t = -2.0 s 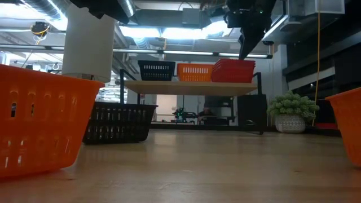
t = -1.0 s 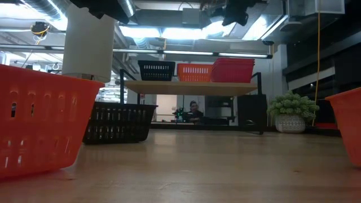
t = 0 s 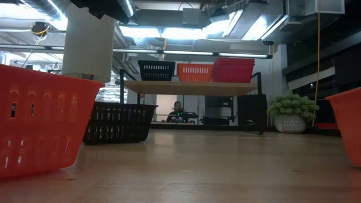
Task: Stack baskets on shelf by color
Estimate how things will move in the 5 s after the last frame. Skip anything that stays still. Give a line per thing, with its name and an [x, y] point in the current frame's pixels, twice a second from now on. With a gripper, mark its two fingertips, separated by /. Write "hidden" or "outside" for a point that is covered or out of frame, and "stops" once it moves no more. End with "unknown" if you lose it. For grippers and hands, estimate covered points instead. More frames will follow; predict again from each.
orange plastic basket: [360, 127] [360, 127] [360, 127] [360, 127] [360, 129] [306, 127] [306, 127] [306, 127] [319, 120] [256, 46] [209, 18]
robot's right gripper: outside outside/[311, 26] outside/[336, 51] outside outside/[346, 143] [250, 102]/[251, 97] [342, 79]/[319, 82] outside/[340, 121] [348, 133]/[343, 131] [246, 17]/[246, 17] [207, 28]/[207, 28]

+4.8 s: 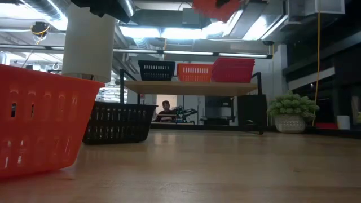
orange plastic basket: [218, 1] [197, 43] [196, 53] [196, 62] [196, 70] stops
black plastic basket: [117, 123] [117, 123] [117, 123] [117, 123] [117, 123] [117, 123] [117, 123] [117, 123] [118, 122] [139, 57] [146, 25]
robot's left gripper: [129, 18]/[127, 17] [129, 18]/[127, 17] [129, 18]/[127, 17] [129, 18]/[127, 17] [129, 18]/[127, 17] [128, 18]/[127, 17] [125, 17]/[124, 15] [130, 19]/[129, 18] outside outside outside
robot's right gripper: [216, 6]/[216, 6] [197, 40]/[197, 40] [197, 57]/[197, 57] [198, 59]/[198, 59] [195, 55]/[195, 54] [186, 28]/[186, 35] [174, 57]/[173, 64] [111, 86]/[113, 86] [121, 128]/[122, 125] [131, 75]/[131, 75] [154, 16]/[154, 16]

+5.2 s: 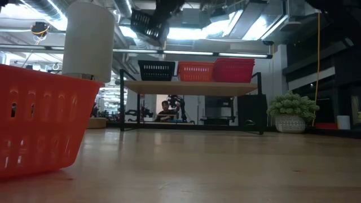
black plastic basket: [149, 27] [157, 41] [161, 50] [160, 55] [159, 60] [159, 63] [159, 66] stops
robot's right gripper: [149, 28]/[149, 28] [161, 49]/[161, 49] [159, 50]/[159, 50] [160, 55]/[160, 55] [162, 56]/[162, 56] [154, 49]/[155, 51] [154, 49]/[156, 49] [152, 53]/[155, 54] [148, 63]/[151, 63] [139, 56]/[142, 57] [144, 61]/[148, 61]

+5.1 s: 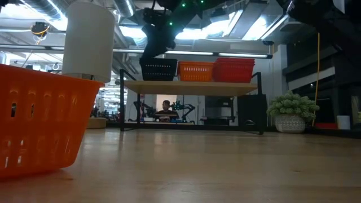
robot's right gripper: [143, 60]/[146, 60] [144, 57]/[148, 57] [142, 58]/[145, 59] [144, 58]/[148, 58] [140, 60]/[144, 61] [147, 49]/[151, 49] [188, 60]/[191, 59] [182, 69]/[185, 68] [177, 62]/[181, 62] [177, 64]/[180, 64] [176, 62]/[179, 61]

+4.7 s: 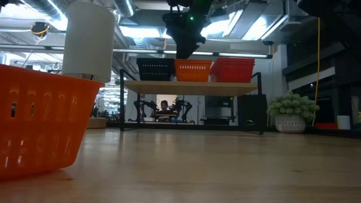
robot's left gripper: outside outside outside outside [143, 8]/[143, 8] [164, 32]/[165, 31] [166, 62]/[167, 61] [145, 69]/[146, 69] [145, 69]/[145, 69] [144, 69]/[144, 69] [142, 69]/[142, 69]
robot's right gripper: [177, 63]/[180, 63] [160, 52]/[163, 53] [148, 54]/[152, 54] [192, 47]/[196, 48] outside [268, 29]/[269, 34] [272, 45]/[271, 51] [276, 39]/[274, 47] stops

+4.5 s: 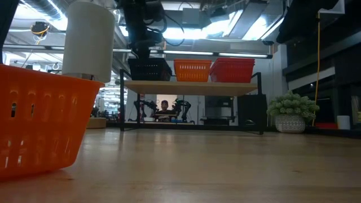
robot's left gripper: [144, 69]/[144, 69] [142, 69]/[142, 69] [149, 66]/[150, 66] [151, 67]/[151, 67] [157, 75]/[157, 76] [164, 72]/[164, 73] [157, 57]/[157, 57] [147, 54]/[147, 53] [146, 55]/[146, 55] [147, 53]/[146, 53] [143, 59]/[143, 59]

